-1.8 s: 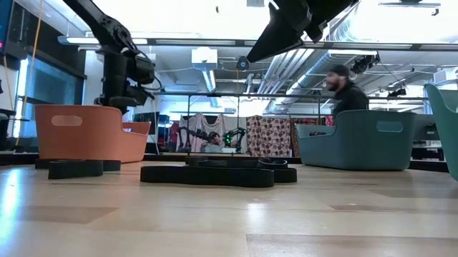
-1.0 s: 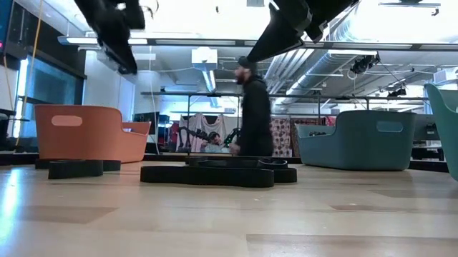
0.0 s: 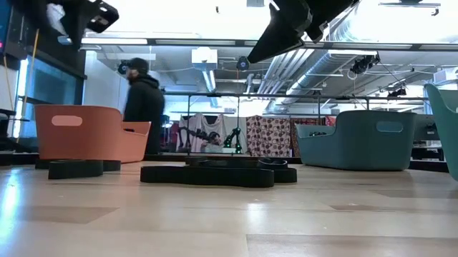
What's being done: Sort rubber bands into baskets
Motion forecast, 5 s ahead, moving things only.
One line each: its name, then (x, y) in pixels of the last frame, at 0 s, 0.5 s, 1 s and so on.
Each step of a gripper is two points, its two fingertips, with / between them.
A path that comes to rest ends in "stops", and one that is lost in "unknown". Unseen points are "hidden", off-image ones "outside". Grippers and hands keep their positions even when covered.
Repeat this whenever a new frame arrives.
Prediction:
small black rubber band: hidden hidden hidden hidden hidden (123, 61) (120, 77) (115, 104) (119, 124) hidden hidden
robot's left gripper: (78, 48)/(52, 39) (13, 110)/outside (1, 153)/outside outside (31, 134)/(31, 134) (110, 74)/(110, 74) (119, 73)/(119, 73) (111, 104)/(111, 104) (111, 126)/(111, 126) (106, 145)/(106, 145) (111, 137)/(111, 138)
robot's right gripper: (251, 61)/(251, 61) (251, 61)/(251, 61) (251, 61)/(251, 61) (251, 61)/(251, 61) (250, 61)/(250, 61) (251, 61)/(251, 61) (247, 74)/(247, 74) stops

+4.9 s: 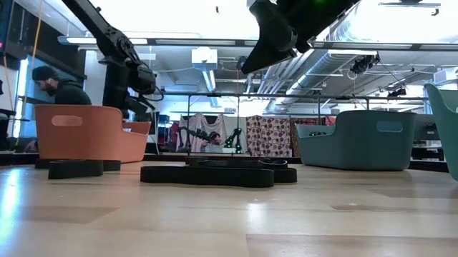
small black rubber band: (197, 161) (197, 161) (197, 161) (197, 161) (197, 161) (197, 158) (198, 151) (175, 116) (147, 94) hidden hidden
robot's left gripper: (109, 142)/(109, 143) (120, 109)/(121, 111) (168, 88)/(169, 85) (188, 124)/(190, 123) (191, 148)/(196, 149) (193, 160)/(198, 163) (197, 154)/(197, 155) (178, 107)/(178, 107) (131, 94)/(131, 94) (102, 120)/(102, 120) (101, 134)/(101, 134)
robot's right gripper: (244, 72)/(244, 72) (240, 69)/(245, 69) (248, 71)/(251, 70) (248, 72)/(249, 72) (248, 72)/(249, 72) (249, 73)/(249, 73) (249, 73)/(249, 73) (250, 75)/(250, 74) (252, 77)/(252, 76) stops

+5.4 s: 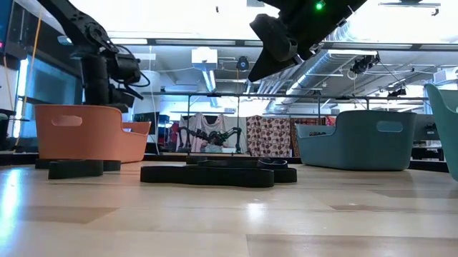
small black rubber band: (198, 161) (198, 161) (198, 161) (198, 161) (198, 161) (198, 161) (198, 161) (198, 161) (176, 141) (148, 116) (117, 109)
robot's left gripper: (104, 142)/(104, 143) (108, 129)/(111, 131) (136, 109)/(139, 108) (168, 118)/(169, 117) (181, 135)/(183, 134) (186, 146)/(189, 146) (194, 150)/(198, 150) (192, 160)/(194, 161) (194, 149)/(194, 150) (164, 108)/(164, 108) (113, 106)/(113, 106)

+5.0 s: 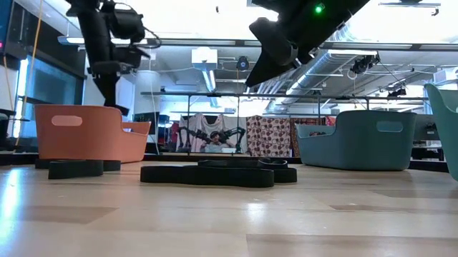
long black rubber band: (240, 173) (240, 173) (240, 173) (240, 173) (240, 173) (240, 173) (240, 173) (242, 174) (248, 174) (254, 174) (255, 174)
robot's left gripper: (113, 106)/(113, 106) (100, 125)/(100, 125) (97, 141)/(98, 142) (112, 120)/(114, 121) (132, 92)/(133, 90) (152, 82)/(149, 75) (172, 117)/(166, 111) (189, 159)/(180, 163) (199, 169)/(190, 175) (208, 166)/(201, 169) (213, 161)/(207, 164)
robot's right gripper: (249, 85)/(249, 85) (249, 85)/(249, 85) (249, 85)/(249, 85) (248, 86)/(248, 86) (234, 94)/(239, 94) (237, 100)/(243, 100) (249, 94)/(255, 94) (251, 91)/(256, 91) stops

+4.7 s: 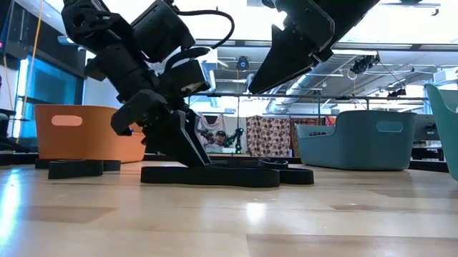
long black rubber band: (255, 174) (255, 174) (249, 173) (248, 173) (244, 170) (216, 142) (188, 115) (163, 88) (135, 82) (104, 107) hidden
robot's left gripper: (208, 166)/(202, 169) (215, 164)/(209, 168) (210, 167)/(207, 169) (198, 103)/(198, 103) (204, 147)/(196, 150) (210, 173)/(202, 178) (194, 150)/(194, 150) (178, 55)/(178, 55) (130, 73)/(130, 73) (110, 93)/(110, 93) (101, 122)/(101, 122)

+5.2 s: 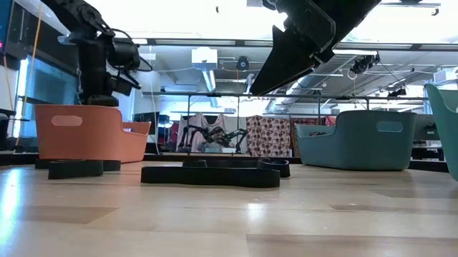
small black rubber band: (76, 169) (76, 169) (76, 169) (76, 169) (76, 169) (76, 168) (95, 142) (114, 97) hidden hidden hidden
robot's left gripper: (98, 128)/(98, 129) (111, 109)/(113, 111) (125, 84)/(120, 83) (103, 87)/(85, 84) (100, 127)/(76, 129) (102, 164)/(83, 169) (101, 162)/(99, 162) (136, 83)/(136, 83) (115, 92)/(115, 92) (108, 113)/(108, 113) (104, 139)/(104, 139)
robot's right gripper: (253, 93)/(259, 94) (253, 93)/(259, 94) (252, 93)/(258, 94) (252, 93)/(258, 94) (252, 93)/(258, 94) (252, 93)/(258, 94) (252, 93)/(258, 94) (274, 89)/(275, 88) (256, 91)/(256, 91) stops

